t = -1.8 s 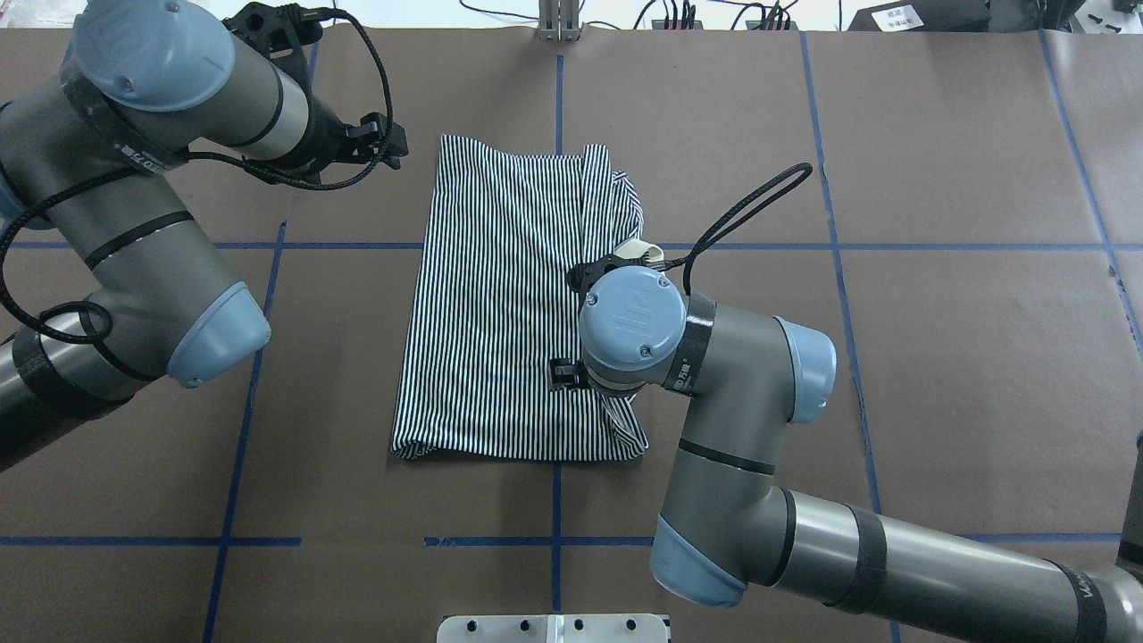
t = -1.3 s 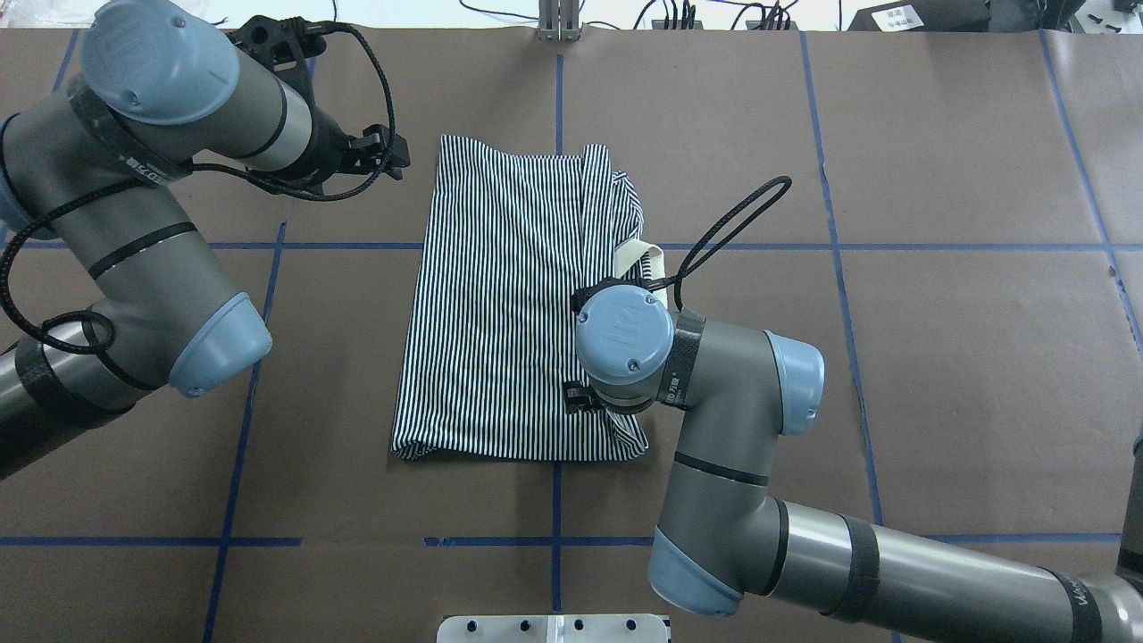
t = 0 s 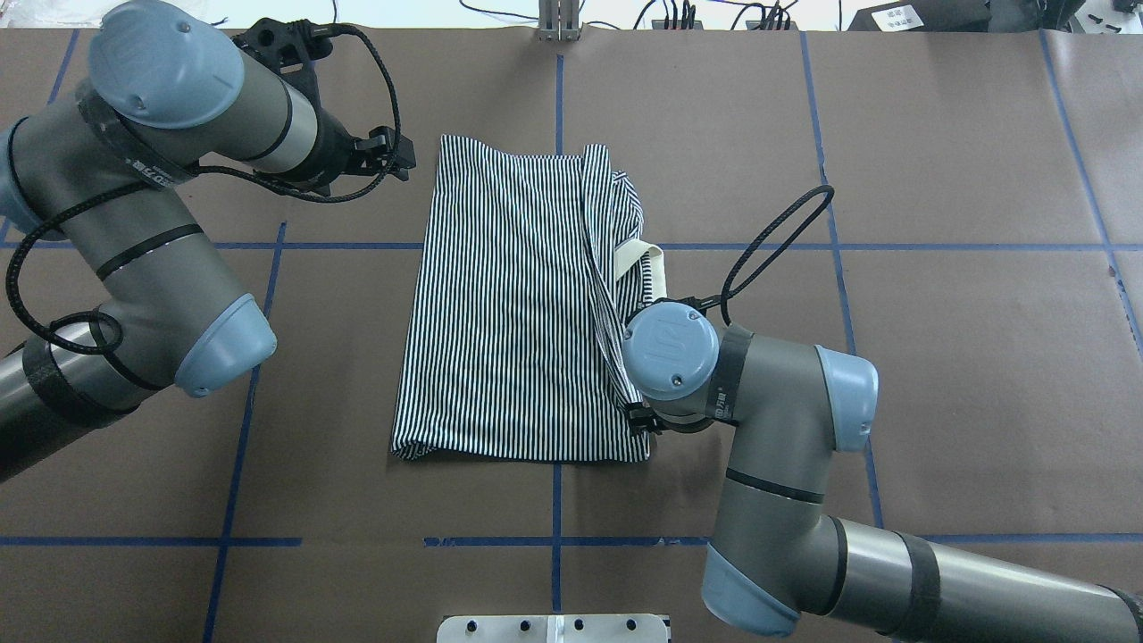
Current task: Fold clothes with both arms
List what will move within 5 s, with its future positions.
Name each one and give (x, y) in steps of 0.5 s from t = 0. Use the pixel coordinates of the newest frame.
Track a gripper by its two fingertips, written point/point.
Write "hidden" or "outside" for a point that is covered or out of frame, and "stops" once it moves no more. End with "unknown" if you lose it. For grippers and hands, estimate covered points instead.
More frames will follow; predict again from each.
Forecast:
robot's right gripper: (655, 426)/(721, 411) (669, 403)/(737, 384) (603, 352)/(666, 334) (590, 349)/(653, 332) (598, 355)/(660, 338) (621, 354)/(683, 336) (717, 359)/(781, 336) (662, 311)/(726, 289) (601, 279)/(659, 259) (590, 275)/(649, 255) (592, 280)/(650, 260)

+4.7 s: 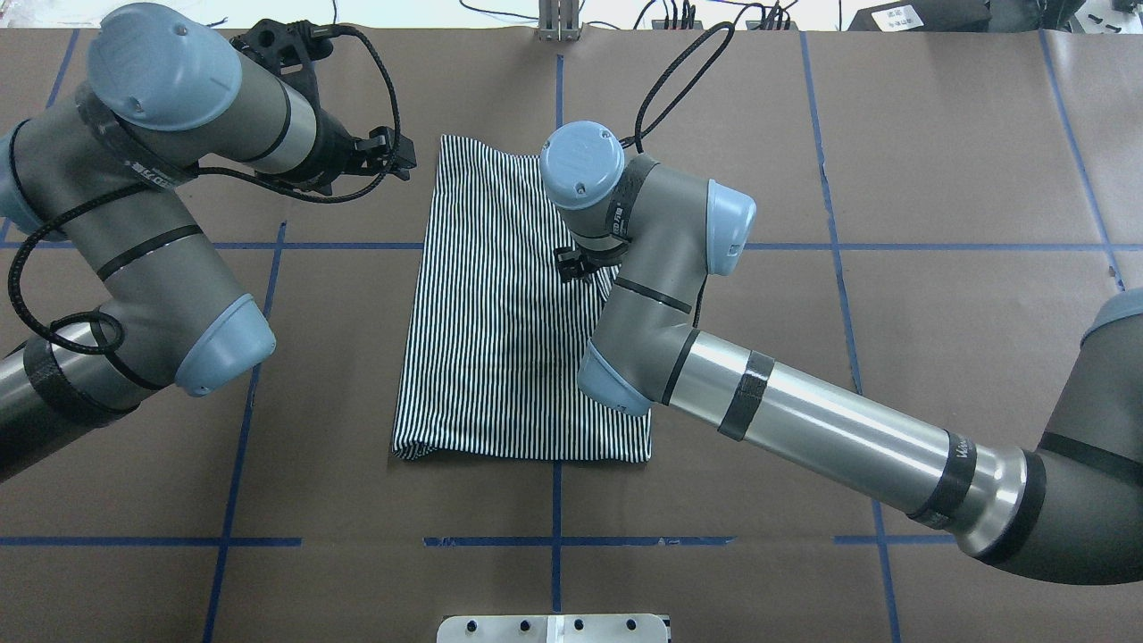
robot's right gripper: (589, 277)/(647, 257) (597, 283)/(655, 263) (605, 282)/(663, 262) (613, 279)/(672, 259) (664, 277)/(722, 255) (698, 255)/(758, 231) (635, 216)/(694, 192) (600, 194)/(656, 173) (595, 190)/(650, 168) (613, 184)/(667, 162) (670, 149)/(723, 121)

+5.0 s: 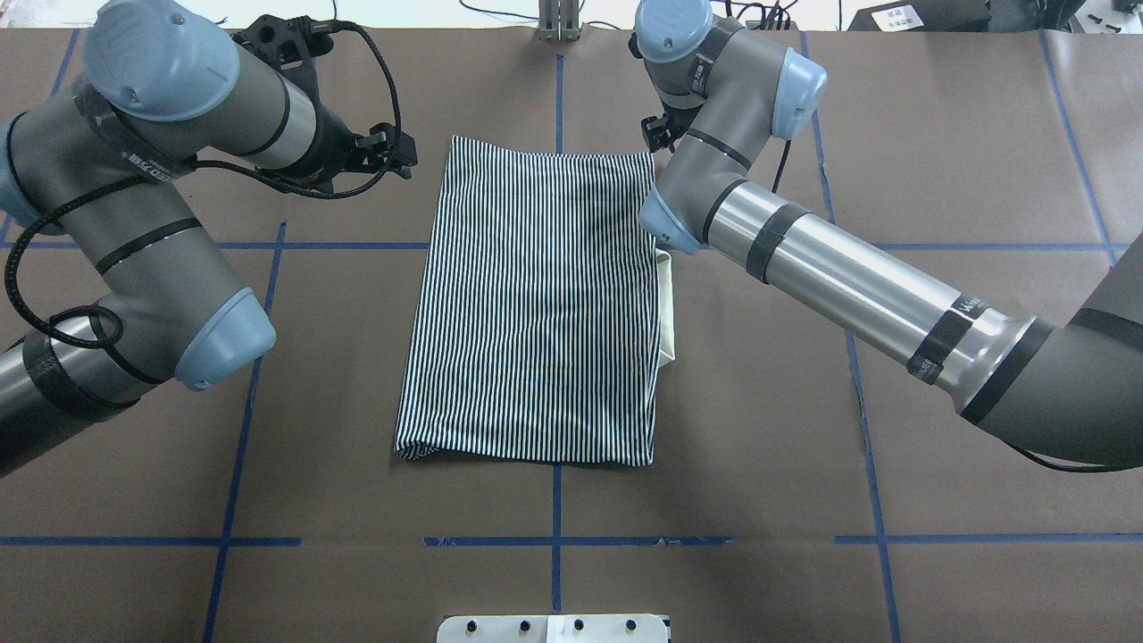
robot's left gripper: (334, 185)/(404, 171) (331, 195)/(402, 181) (336, 296)/(403, 263) (386, 425)/(443, 382) (372, 450)/(426, 408) (376, 454)/(424, 417) (386, 452)/(430, 417) (398, 446)/(426, 423) (415, 435)/(417, 434) stops
robot's right gripper: (670, 148)/(723, 121) (647, 140)/(704, 115) (641, 195)/(708, 189) (639, 247)/(709, 253) (630, 260)/(699, 267) (625, 263)/(694, 269) (626, 263)/(695, 270) (626, 263)/(695, 270) (628, 264)/(697, 271) (632, 293)/(702, 306) (601, 382)/(664, 421)

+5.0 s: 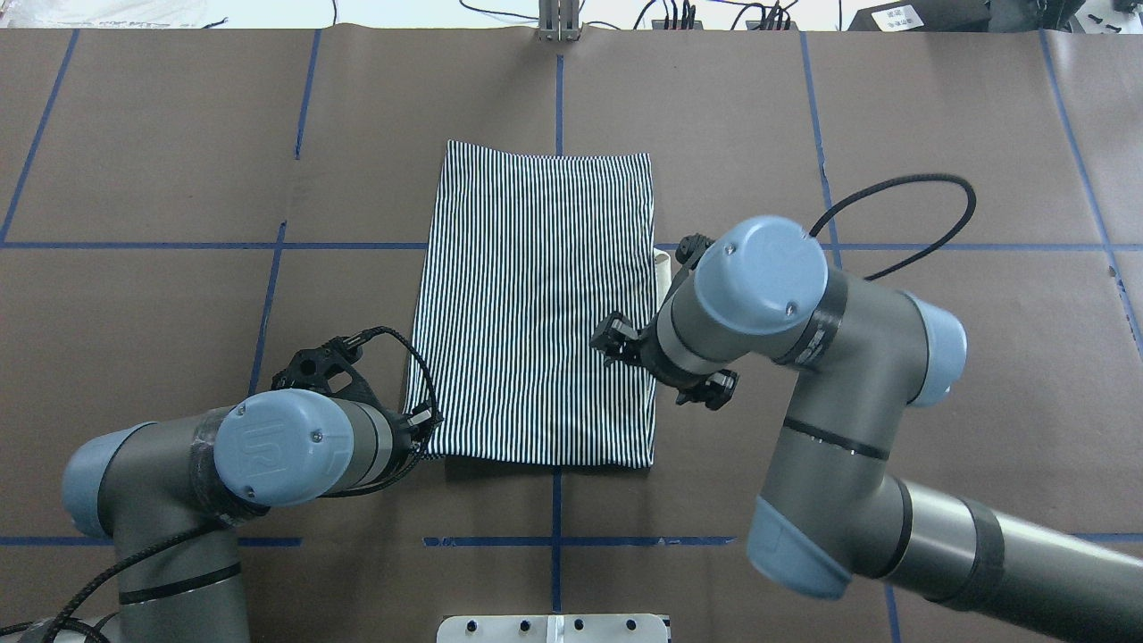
striped shirt with white collar: (538, 309) (538, 309) (538, 309) (538, 309) (538, 309) (538, 310) (538, 315) (539, 319) (542, 345) (538, 382) (532, 393)
robot's left gripper: (409, 441)/(411, 440) (410, 443)/(412, 441) (410, 443)/(412, 442) (409, 444)/(411, 442) (409, 444)/(410, 443) (407, 444)/(409, 443) (407, 444)/(409, 443) (411, 443)/(412, 442) (413, 459)/(415, 458) (414, 554)/(416, 553) (409, 503)/(411, 502)
robot's right gripper: (601, 383)/(663, 422) (588, 427)/(642, 474) (571, 417)/(620, 467) (578, 418)/(625, 468) (584, 421)/(631, 470) (587, 425)/(628, 468) (599, 439)/(614, 455) (599, 444)/(601, 447) (611, 453)/(614, 456) (620, 513)/(623, 516) (606, 455)/(609, 458)

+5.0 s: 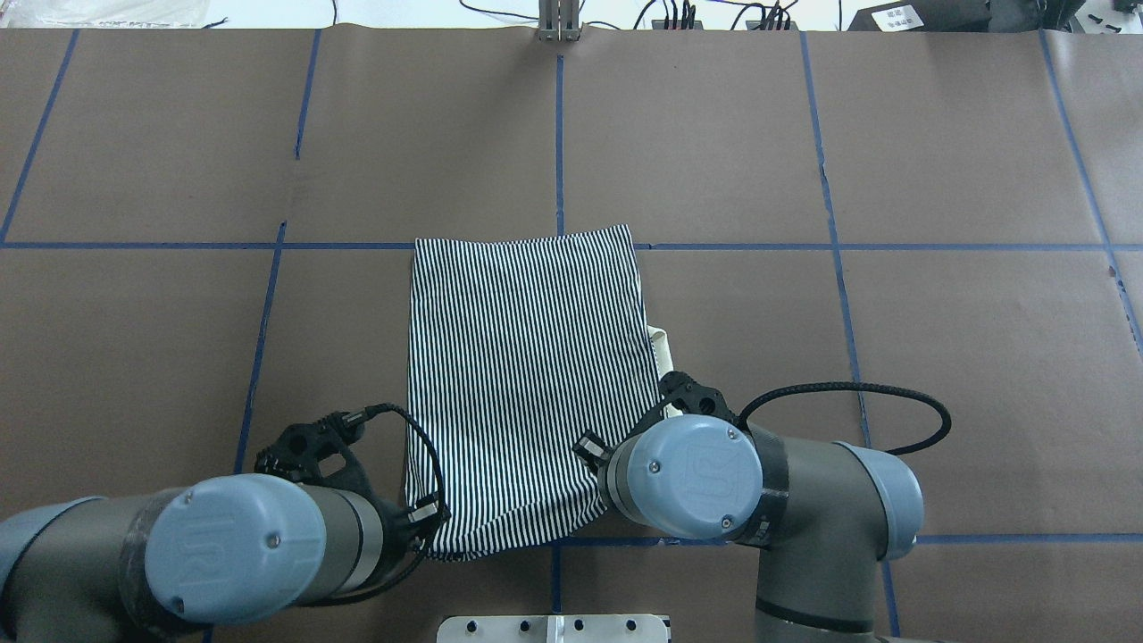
striped shirt with white collar: (532, 393) (528, 347) (525, 328) (525, 312) (525, 299) stops
robot's left gripper: (409, 502)/(411, 501) (401, 351)/(403, 350) (392, 301)/(394, 299) (399, 294)/(401, 293) (381, 182)/(410, 162) (310, 120)/(367, 88) (268, 147)/(335, 123) (93, 83)/(178, 85) outside outside outside
robot's right gripper: (606, 454)/(609, 457) (592, 335)/(595, 338) (575, 254)/(578, 257) (579, 245)/(582, 247) (571, 189)/(589, 203) (577, 149)/(625, 184) (630, 140)/(688, 170) (865, 142)/(938, 149) outside outside outside

